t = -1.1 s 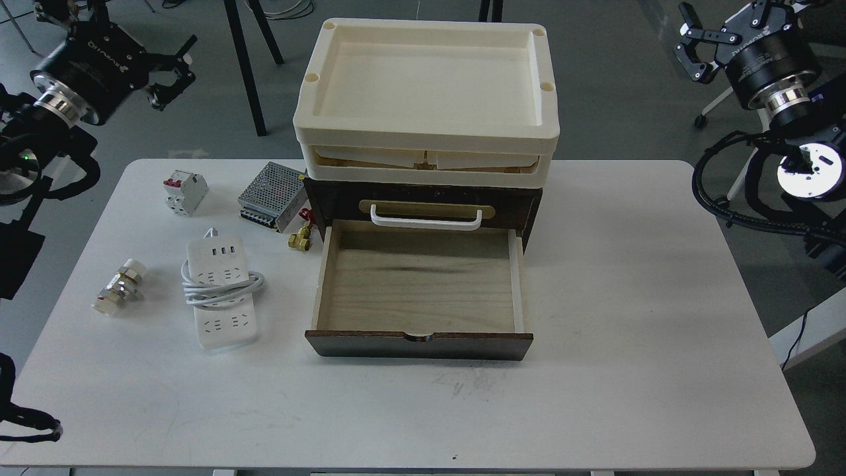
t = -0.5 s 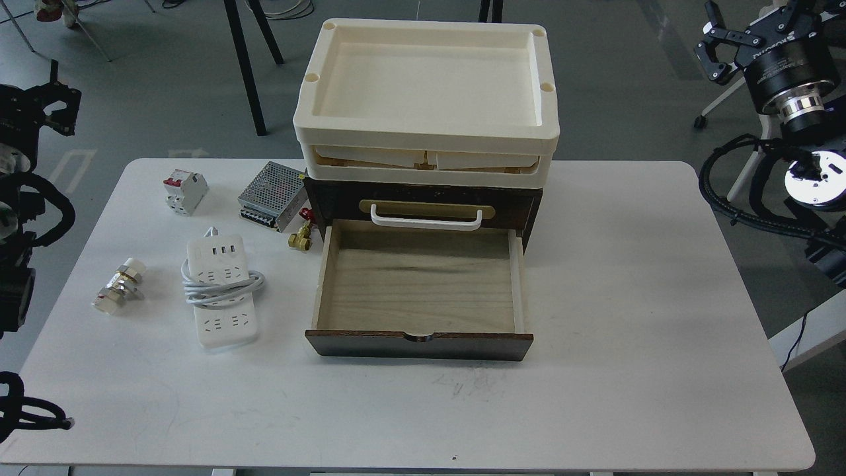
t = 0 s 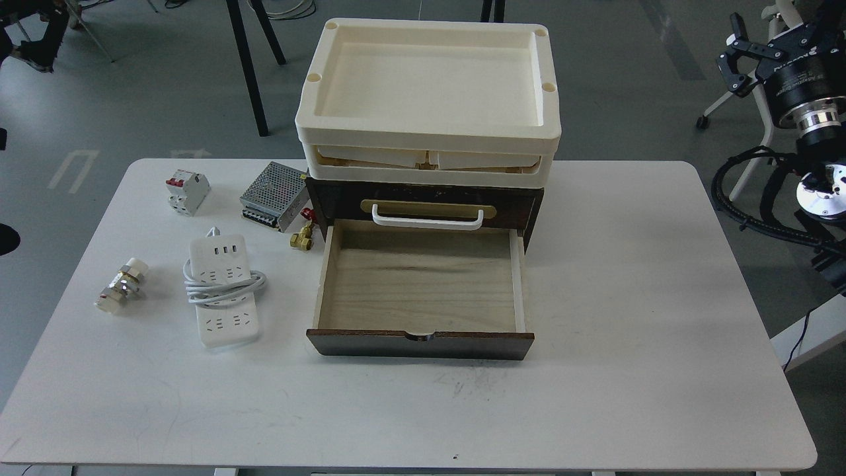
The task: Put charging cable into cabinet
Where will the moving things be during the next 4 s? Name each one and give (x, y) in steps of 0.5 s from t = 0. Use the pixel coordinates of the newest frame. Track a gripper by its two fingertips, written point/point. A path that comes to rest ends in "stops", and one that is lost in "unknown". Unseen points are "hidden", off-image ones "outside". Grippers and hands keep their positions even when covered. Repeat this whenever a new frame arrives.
white power strip with coiled cable: (221, 290) (221, 290) (221, 288) (221, 286) (221, 284) (257, 293) (350, 289) (391, 275) (404, 291)
robot's left gripper: outside (171, 11)/(181, 46) (225, 268)/(185, 236) (235, 286)/(206, 266) (225, 281)/(225, 281) (213, 270)/(213, 270) (355, 267)/(355, 267) (358, 248)/(358, 248) (379, 246)/(374, 248)
robot's right gripper: outside/(744, 15) outside/(822, 62) outside/(821, 88) outside/(818, 105) outside/(821, 115) outside/(824, 131) outside/(826, 137) outside/(825, 145) outside/(823, 151)

